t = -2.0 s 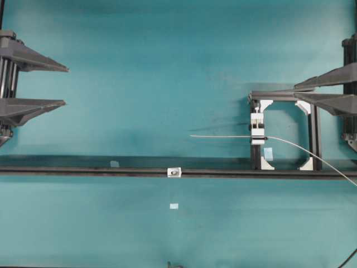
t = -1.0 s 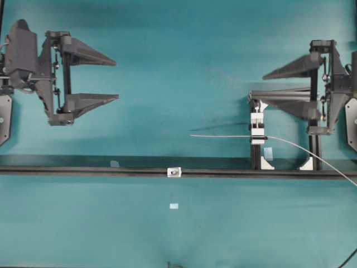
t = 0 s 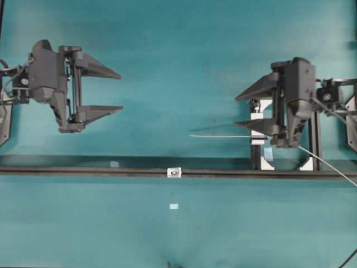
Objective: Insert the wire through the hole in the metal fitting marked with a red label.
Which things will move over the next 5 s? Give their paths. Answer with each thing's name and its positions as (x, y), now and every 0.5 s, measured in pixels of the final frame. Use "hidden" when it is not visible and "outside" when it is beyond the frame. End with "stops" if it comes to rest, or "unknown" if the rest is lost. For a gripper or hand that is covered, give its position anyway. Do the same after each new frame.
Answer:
robot's right gripper: (247, 110) (236, 119) (232, 124) (231, 128) (231, 129) (231, 130) (231, 130) (230, 130) (230, 131) (229, 131) (231, 126)

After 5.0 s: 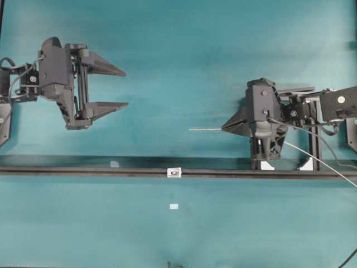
thin white wire: (277, 139) (277, 137) (277, 135) (276, 146) (275, 162) (273, 172) (272, 179) stops
robot's left gripper: (117, 89) (117, 88) (123, 84) (123, 106) (123, 130) (123, 145) (128, 157) (130, 163) (132, 164) stops
robot's right gripper: (231, 126) (236, 118) (233, 115) (234, 133) (237, 152) (233, 165) (230, 173) (228, 171) (230, 167) stops

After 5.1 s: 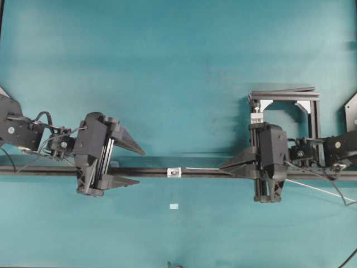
thin white wire: (273, 177) (272, 178) (271, 180) (271, 180) (268, 182) (267, 183) (264, 182) (262, 182) (259, 183) stops
robot's left gripper: (133, 164) (133, 165) (133, 164) (133, 165) (133, 164) (133, 165) (134, 165) (135, 165) (138, 166) (147, 169) (149, 170)
robot's right gripper: (230, 169) (229, 170) (227, 171) (225, 172) (221, 173) (217, 174) (213, 171) (206, 169) (200, 170) (197, 170) (197, 170)

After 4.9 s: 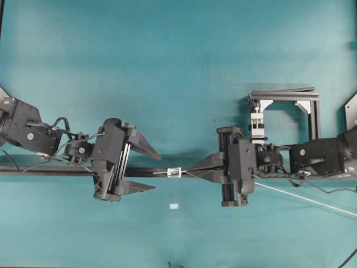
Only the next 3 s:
thin white wire: (257, 183) (257, 183) (257, 183) (257, 183) (257, 183) (255, 188) (247, 189)
robot's left gripper: (149, 170) (149, 170) (148, 170) (151, 172) (152, 170) (151, 171) (135, 168)

